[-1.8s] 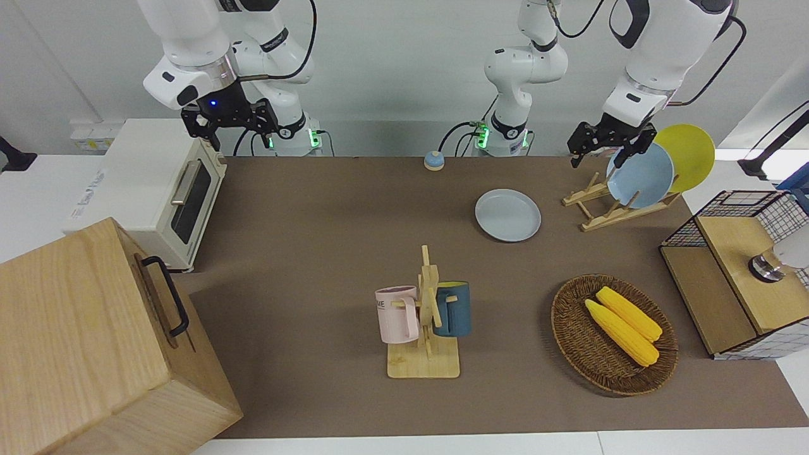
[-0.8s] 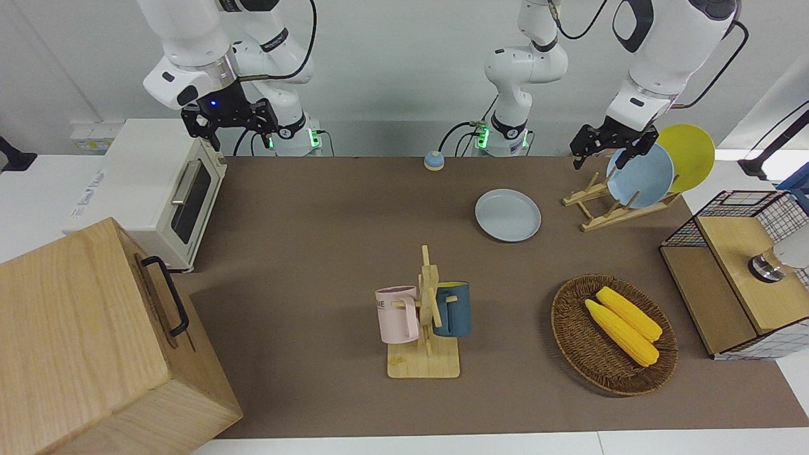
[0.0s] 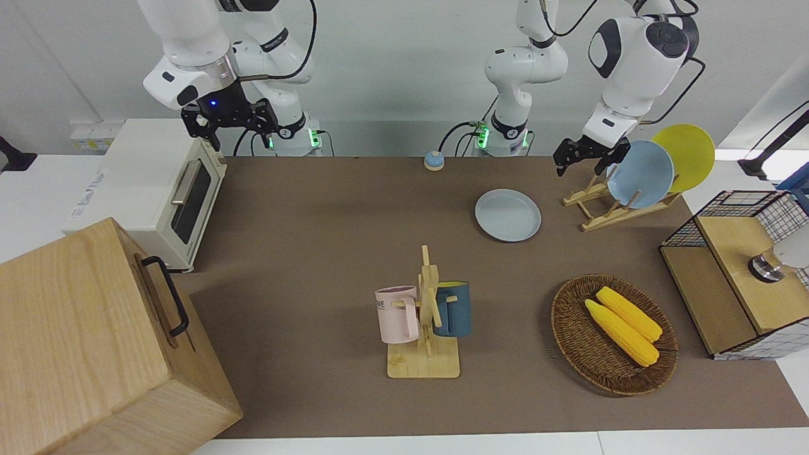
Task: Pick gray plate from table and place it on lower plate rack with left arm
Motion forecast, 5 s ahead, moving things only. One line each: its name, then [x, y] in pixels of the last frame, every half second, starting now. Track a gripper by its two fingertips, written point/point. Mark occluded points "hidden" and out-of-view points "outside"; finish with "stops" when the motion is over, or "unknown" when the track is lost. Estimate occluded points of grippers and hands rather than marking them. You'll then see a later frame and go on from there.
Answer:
gray plate: [508, 215] [508, 215] [508, 215] [508, 215] [508, 215] [509, 215] [511, 215] [511, 217] [520, 209] [531, 192] [543, 183]
right gripper: [560, 176]/[598, 174] [549, 189]/[585, 187] [538, 201]/[570, 199] [532, 205]/[563, 204] [529, 209]/[559, 207] [531, 212]/[552, 211] [537, 215]/[541, 214] [538, 215]/[542, 214] [550, 206]/[554, 205] [565, 187]/[569, 186] [578, 176]/[581, 175]

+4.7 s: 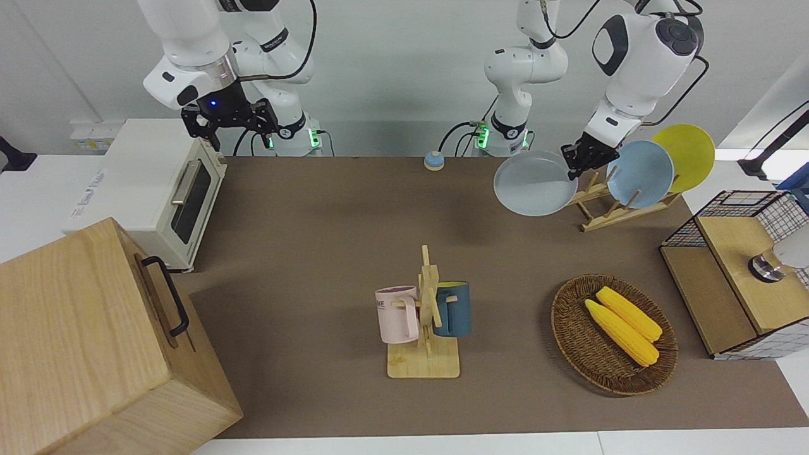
gray plate: [535, 183] [550, 183] [565, 182] [572, 179] [607, 171] [610, 173] [610, 177] [606, 184] [602, 191] stops
right gripper: [570, 178]/[574, 177] [584, 174]/[588, 173] [598, 169]/[602, 169] [606, 166]/[610, 166] [636, 152]/[640, 150] [636, 153]/[640, 151] [633, 157]/[637, 155] [627, 165]/[632, 162] [620, 174]/[626, 170] [616, 176]/[627, 170] [613, 177]/[632, 168]

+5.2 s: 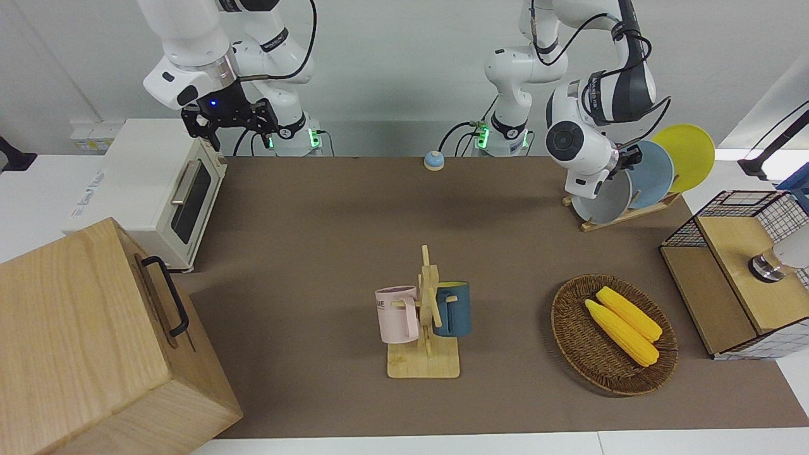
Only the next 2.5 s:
right gripper: [612, 177]/[633, 167] [605, 177]/[631, 166] [587, 180]/[623, 171] [573, 183]/[612, 177] [570, 181]/[610, 178] [575, 176]/[618, 173]

